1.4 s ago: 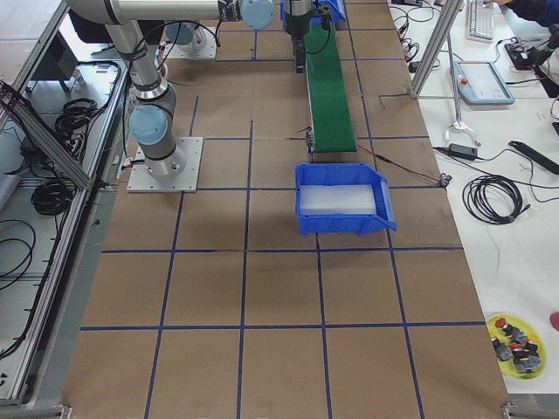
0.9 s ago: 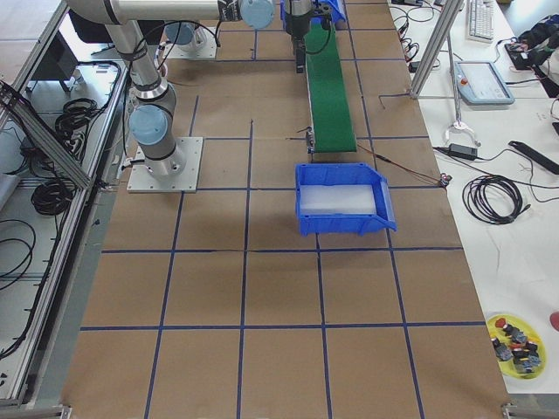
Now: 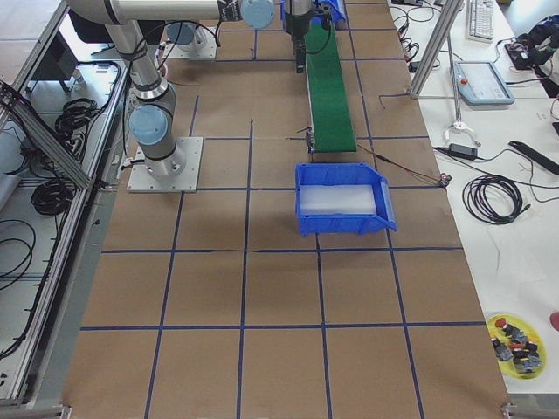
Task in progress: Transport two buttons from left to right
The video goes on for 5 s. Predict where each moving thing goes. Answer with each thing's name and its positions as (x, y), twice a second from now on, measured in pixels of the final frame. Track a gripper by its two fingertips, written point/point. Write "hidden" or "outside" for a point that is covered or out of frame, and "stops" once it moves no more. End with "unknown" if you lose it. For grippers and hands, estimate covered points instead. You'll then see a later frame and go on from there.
robot's left gripper: outside outside outside outside outside outside/(301, 1) (298, 3)/(298, 12) (294, 7)/(294, 16) (292, 10)/(293, 14) (294, 5)/(295, 9) outside

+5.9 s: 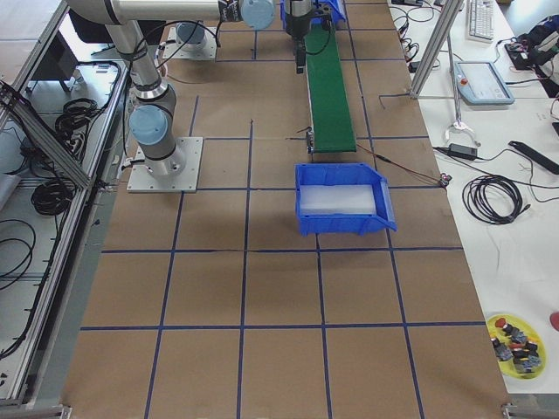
yellow-capped push button: hidden hidden (324, 25) (324, 29) (323, 33) (323, 37) (323, 40) (324, 43) (324, 46) (325, 49) (325, 52)
robot's left gripper: outside (322, 4)/(324, 9) (322, 20)/(323, 24) (320, 30)/(321, 35) (319, 33)/(321, 38) (327, 14)/(329, 24) outside outside outside outside outside/(317, 2)
robot's right gripper: (297, 56)/(300, 73) (297, 56)/(300, 73) (297, 56)/(300, 73) (297, 56)/(300, 73) (297, 56)/(300, 73) (297, 56)/(300, 73) (297, 56)/(300, 73) (297, 57)/(300, 73) (304, 59)/(307, 76) (315, 63)/(317, 80) (317, 64)/(318, 81)

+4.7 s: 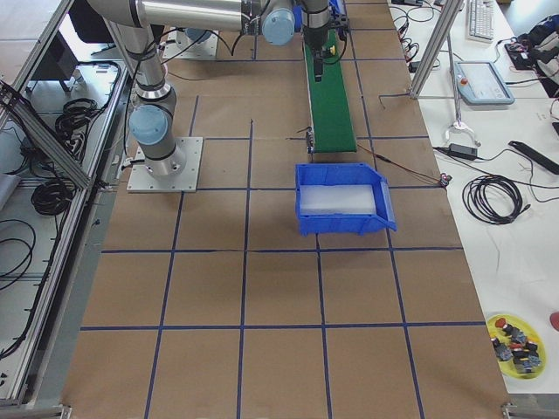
yellow-capped push button: (325, 51) (326, 54) (326, 57) (327, 60) (327, 63) (328, 67) (329, 70) (329, 73) (329, 76) (330, 79) (331, 82)
robot's left gripper: outside outside/(315, 6) (314, 3)/(314, 12) (315, 7)/(315, 12) outside/(318, 4) outside outside outside (323, 5)/(325, 10) (322, 12)/(323, 17) (322, 23)/(324, 28)
robot's right gripper: (317, 63)/(318, 80) (317, 64)/(318, 81) (317, 64)/(318, 81) (317, 64)/(318, 81) (317, 64)/(318, 81) (316, 64)/(317, 82) (316, 65)/(317, 82) (317, 66)/(318, 83) (320, 71)/(321, 88) (329, 76)/(330, 93) (333, 83)/(334, 100)

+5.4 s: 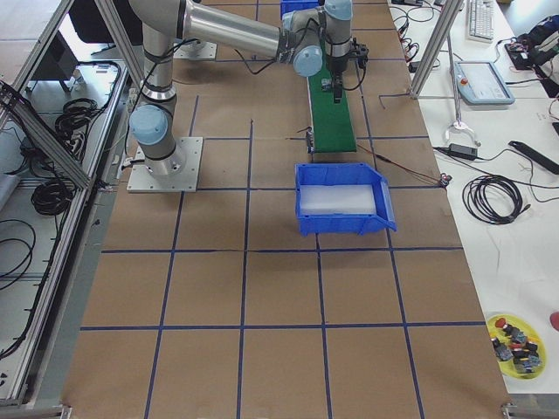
yellow-capped push button: (331, 85) (331, 88) (332, 92) (333, 95) (334, 99) (334, 102) (335, 106) (336, 110) (336, 113) (336, 111) (336, 126)
robot's left gripper: (322, 27)/(323, 32) (321, 28)/(322, 33) (322, 24)/(323, 31) (322, 7)/(325, 18) outside/(317, 5) outside outside outside outside stops
robot's right gripper: (336, 85)/(337, 102) (330, 89)/(330, 105) (328, 90)/(329, 106) (329, 90)/(330, 106) (329, 92)/(329, 108) (333, 95)/(333, 112) (338, 97)/(337, 114) (338, 101)/(337, 118) (338, 106)/(337, 121) (336, 111)/(336, 118) (338, 108)/(339, 116)

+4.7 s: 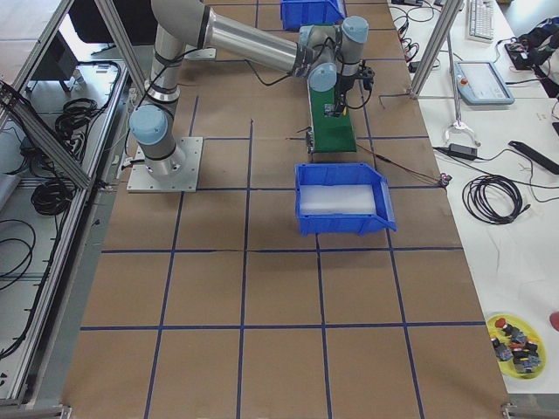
yellow-capped push button: (335, 110) (336, 138) (337, 167) (333, 185) (328, 195) (324, 199) stops
red-capped push button: hidden hidden (325, 61) (325, 64) (326, 67) (327, 70) (328, 74) hidden hidden hidden hidden
robot's right gripper: (336, 109)/(336, 116) (340, 120)/(341, 129) (337, 161)/(340, 172) (336, 183)/(338, 193) (328, 191)/(329, 200) (325, 195)/(326, 204) (326, 190)/(329, 209) (342, 180)/(346, 202) (352, 153)/(358, 175) (353, 136)/(361, 157) (353, 123)/(360, 143)

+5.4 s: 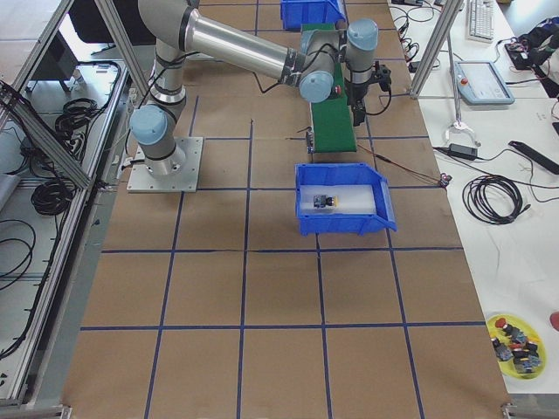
red-capped push button: (330, 92) (331, 96) (332, 100) (332, 104) (333, 107) (334, 111) (335, 113) (337, 113) (346, 129) (356, 161) (363, 184)
robot's right gripper: (350, 105)/(356, 125) (339, 87)/(341, 105) (330, 85)/(329, 102) (333, 88)/(333, 105) (335, 93)/(335, 110) (334, 99)/(334, 116) (332, 109)/(332, 120) (335, 112)/(335, 119) (347, 118)/(349, 126) (352, 160)/(355, 170) (362, 187)/(366, 197)

